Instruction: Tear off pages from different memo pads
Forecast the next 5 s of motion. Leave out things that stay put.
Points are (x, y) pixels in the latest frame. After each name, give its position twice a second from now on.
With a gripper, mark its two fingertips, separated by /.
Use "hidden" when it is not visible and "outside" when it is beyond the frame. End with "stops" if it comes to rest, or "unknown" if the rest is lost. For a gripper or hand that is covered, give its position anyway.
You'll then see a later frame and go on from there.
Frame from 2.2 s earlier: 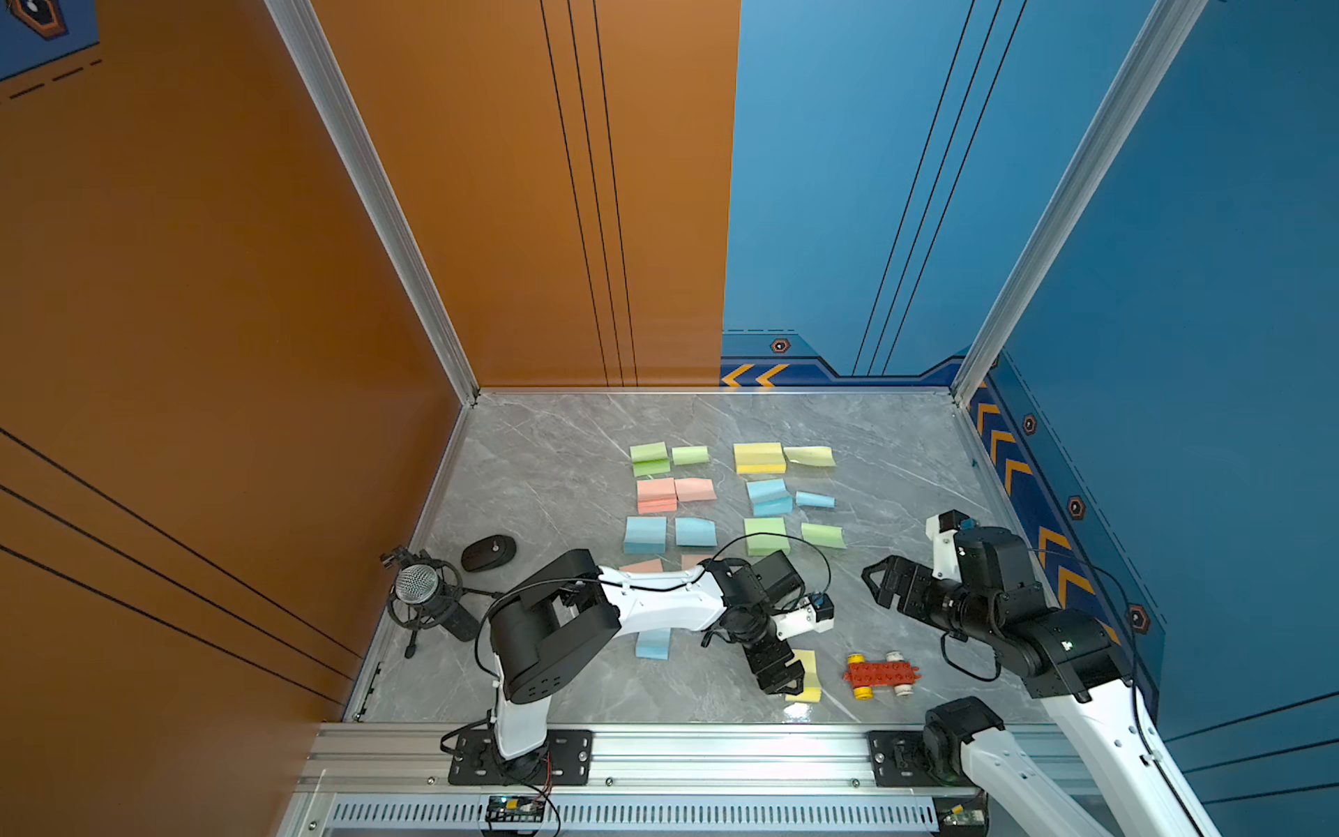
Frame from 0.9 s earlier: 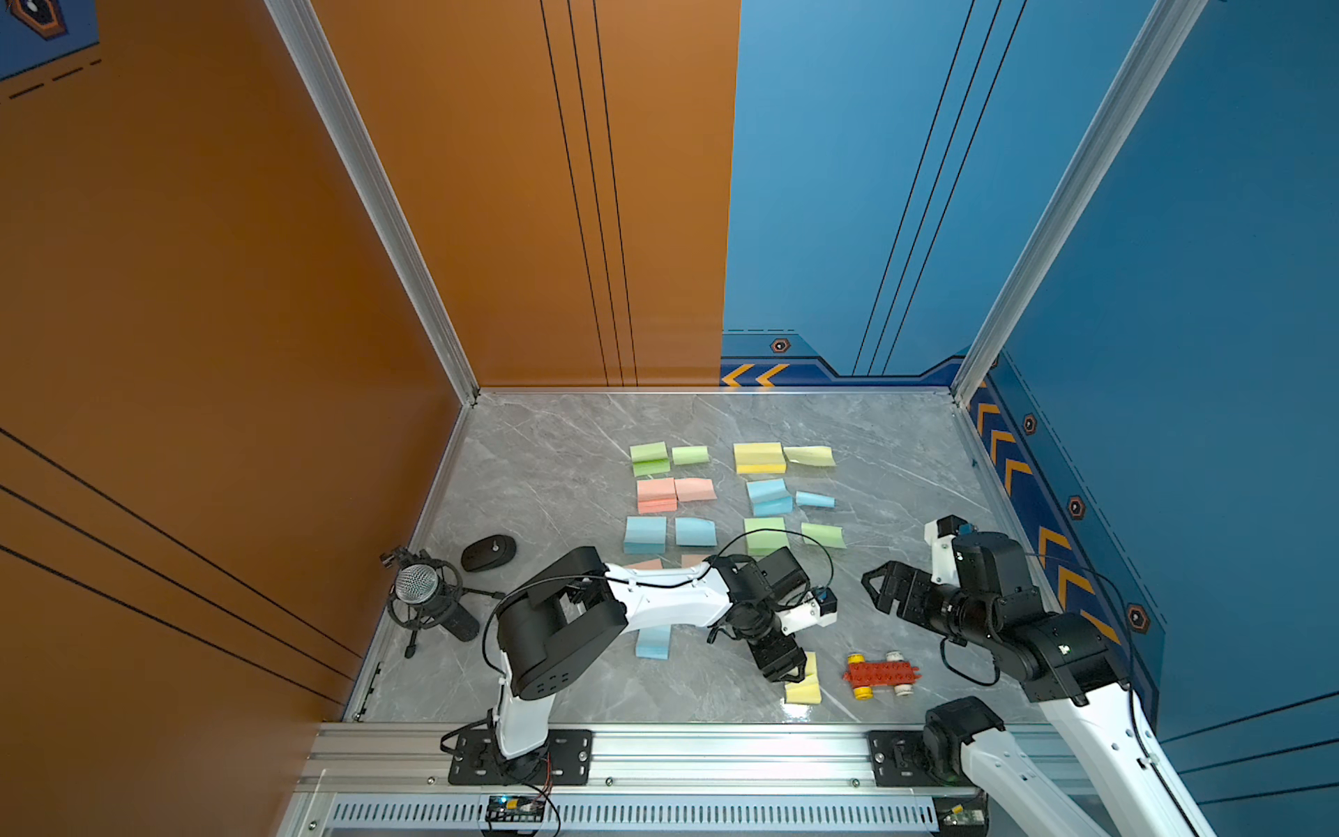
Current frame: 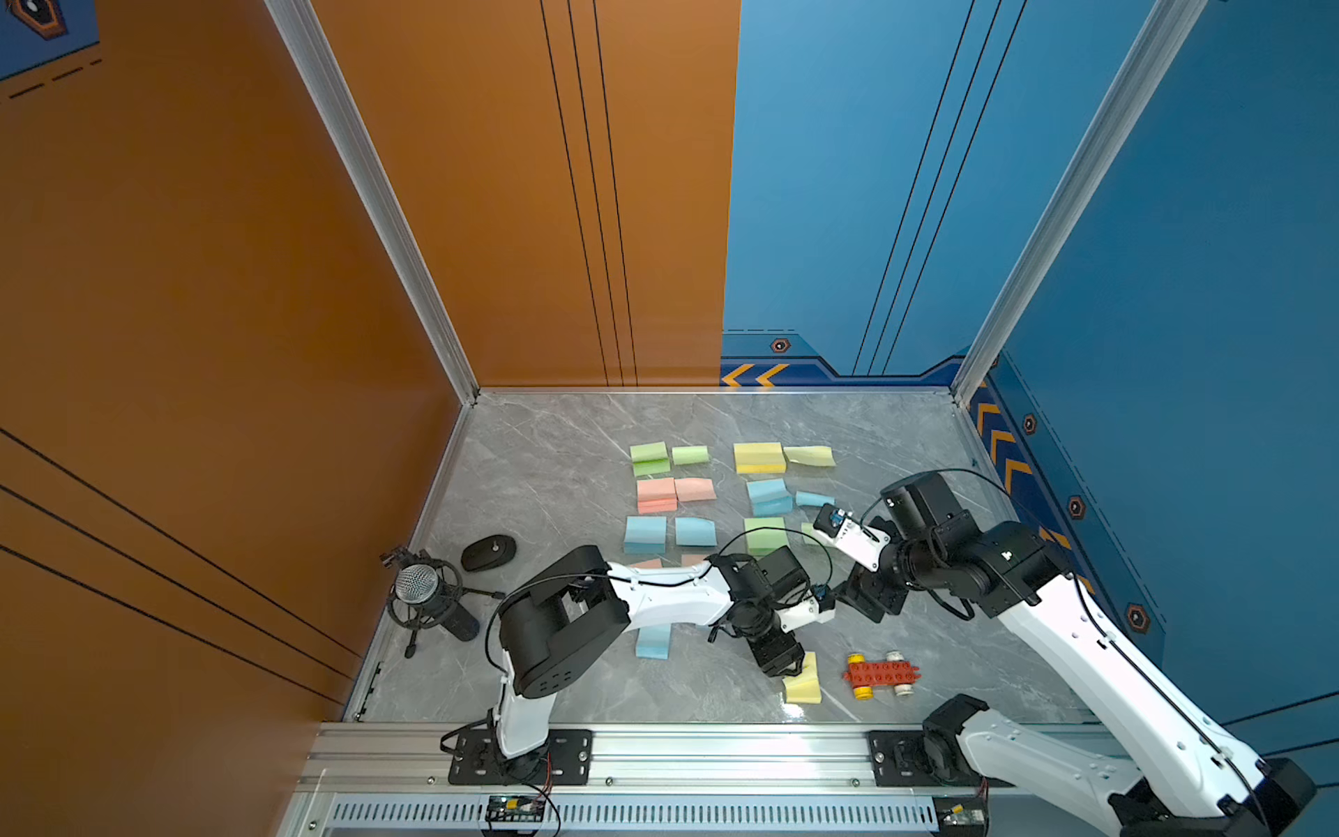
robot's left gripper: (784, 647)/(798, 674) (784, 647)/(798, 674) (786, 647)/(800, 674) (786, 647)/(800, 675) (786, 647)/(800, 674) (786, 649)/(801, 676) (784, 646)/(799, 673) (774, 631)/(792, 659) (762, 616)/(782, 641) stops
robot's right gripper: (834, 593)/(856, 547) (856, 657)/(848, 586) (845, 667)/(841, 650) (840, 684)/(839, 683) (822, 678)/(820, 675) (820, 683)/(815, 670) (820, 690)/(810, 668) (814, 682)/(805, 657) (817, 684)/(807, 654) (809, 675)/(799, 641) (803, 667)/(802, 665)

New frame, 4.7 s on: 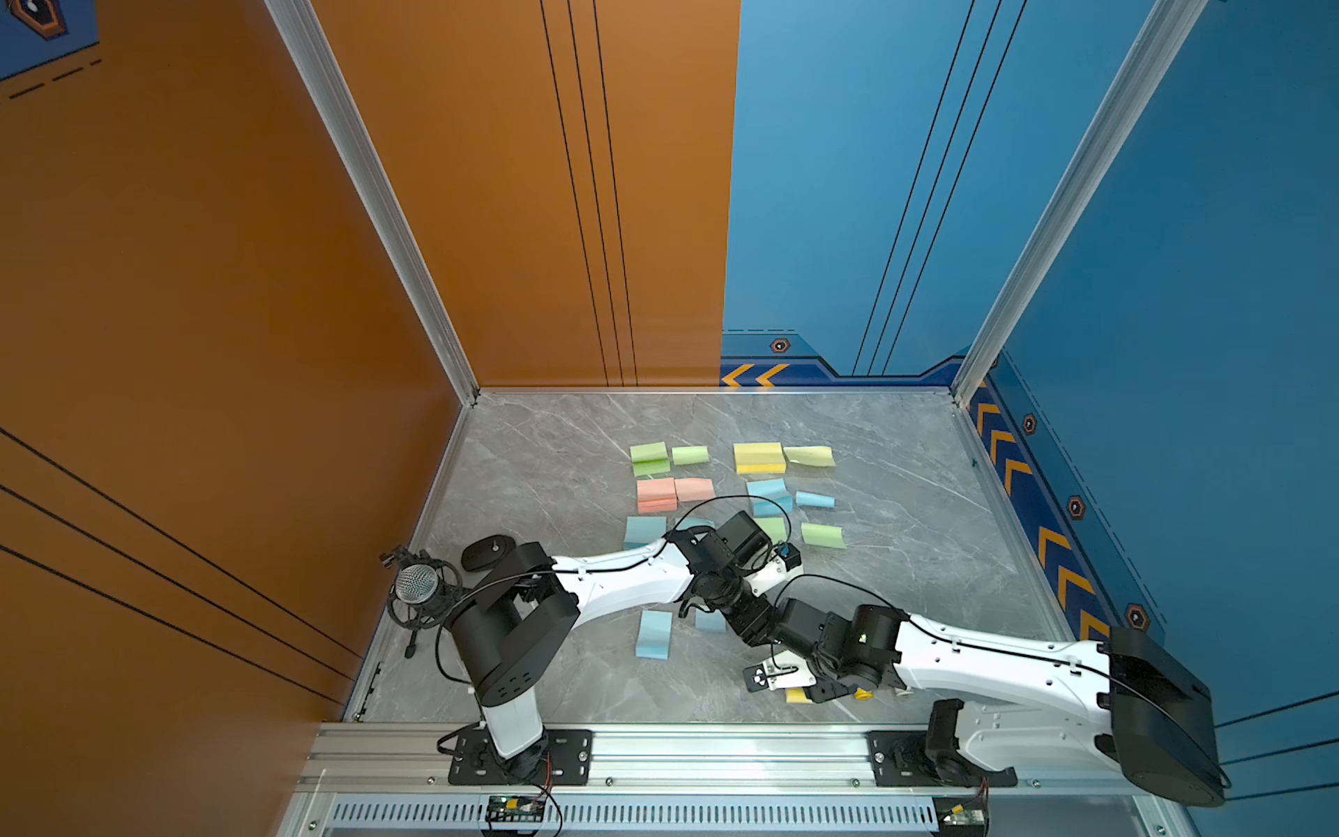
yellow memo pad: (801, 676) (799, 663) (798, 643) (796, 623) (793, 602) (785, 593) (764, 585) (735, 575) (745, 575) (753, 576) (779, 585)
yellow memo page: (799, 672) (799, 659) (799, 640) (799, 622) (798, 602) (811, 579) (820, 565) (814, 548) (823, 568) (829, 580) (829, 580)
robot's left gripper: (762, 615)/(781, 641) (758, 605)/(781, 633) (751, 587)/(780, 631) (778, 594)/(804, 640) (789, 591)/(813, 630) (797, 603)/(800, 607) (758, 599)/(762, 602) (738, 594)/(741, 596) (751, 590)/(755, 592) (754, 595)/(758, 596) (786, 601)/(790, 603)
robot's right gripper: (808, 677)/(799, 646) (804, 646)/(804, 644) (806, 599)/(806, 597) (808, 596)/(808, 594) (810, 595)/(811, 593) (821, 585)/(822, 584) (834, 561)/(834, 560) (824, 552)/(824, 551) (834, 573)/(833, 568) (848, 596)/(840, 563) (875, 488)/(937, 462)

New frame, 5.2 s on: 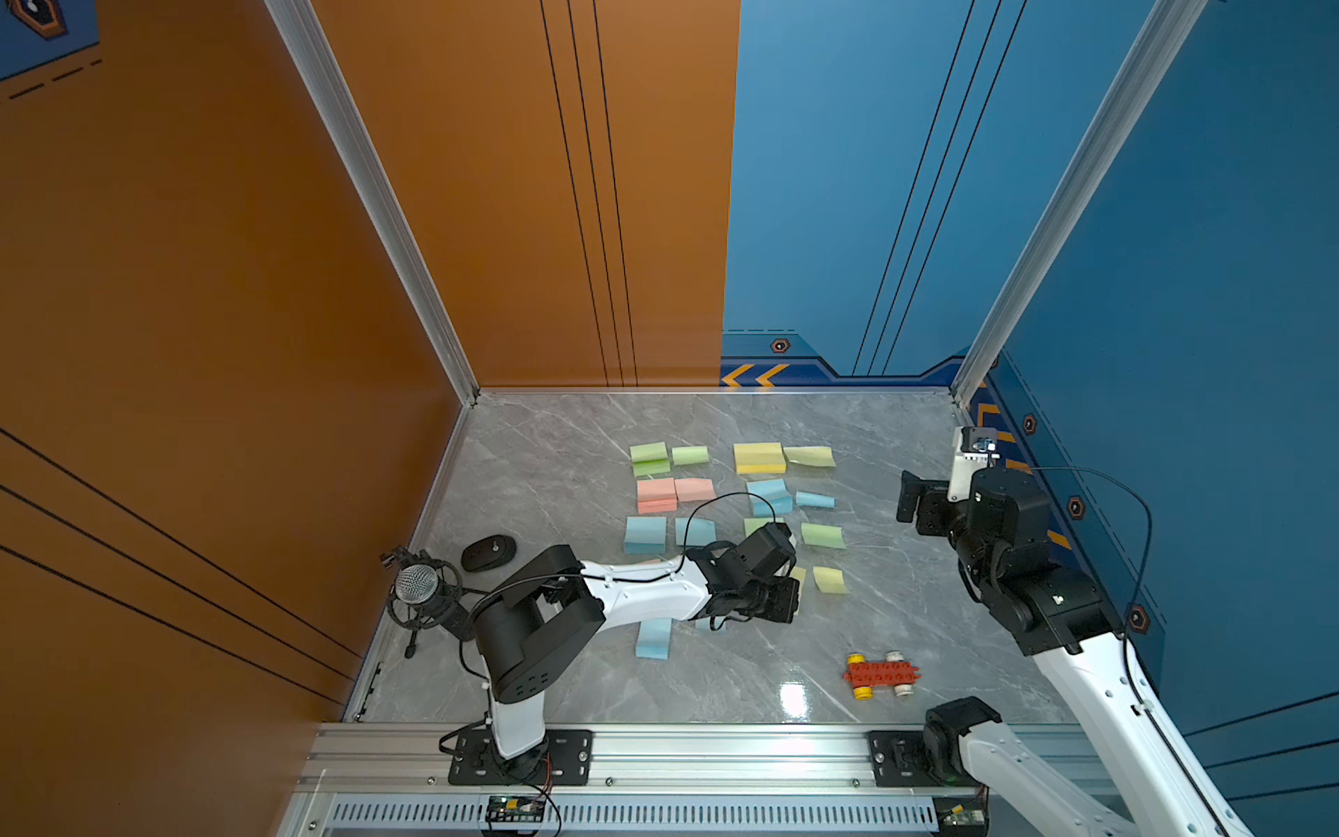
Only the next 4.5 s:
robot's left gripper: (793, 605)/(797, 606) (782, 611)/(798, 614) (730, 557)/(774, 570) (590, 485)/(645, 498) (543, 515)/(596, 523) (539, 511)/(589, 516) (520, 504)/(571, 500) stops
robot's right gripper: (905, 474)/(975, 477) (905, 509)/(967, 529) (905, 526)/(967, 545) (874, 536)/(933, 549) (844, 532)/(901, 539) (841, 518)/(898, 524) (877, 510)/(936, 522) (913, 511)/(967, 532) (877, 504)/(930, 512) (875, 504)/(927, 511)

